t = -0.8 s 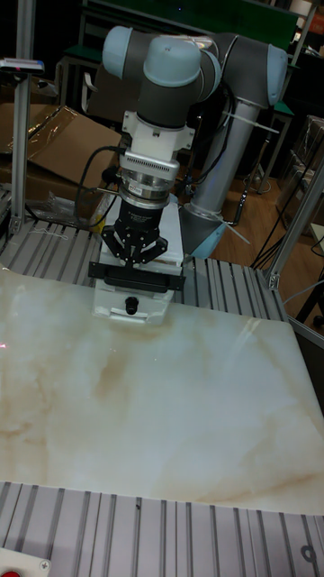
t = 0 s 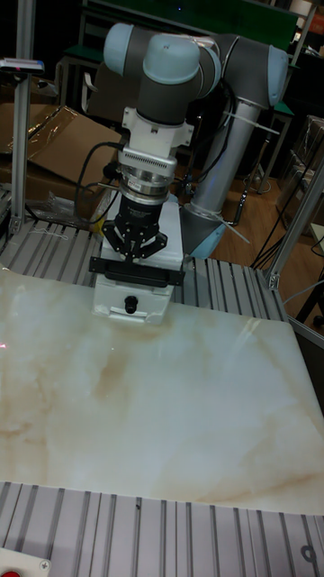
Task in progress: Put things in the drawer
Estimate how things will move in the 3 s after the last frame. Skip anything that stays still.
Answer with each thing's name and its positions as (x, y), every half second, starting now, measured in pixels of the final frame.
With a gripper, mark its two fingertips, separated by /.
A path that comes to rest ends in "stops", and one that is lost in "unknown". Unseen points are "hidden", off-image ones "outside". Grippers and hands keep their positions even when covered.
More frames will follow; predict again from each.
black two-finger gripper: (127, 265)/(131, 265) (127, 263)/(132, 264) (127, 261)/(132, 262) (127, 261)/(131, 261) (126, 260)/(131, 261) (113, 264)/(118, 265) (107, 267)/(112, 268)

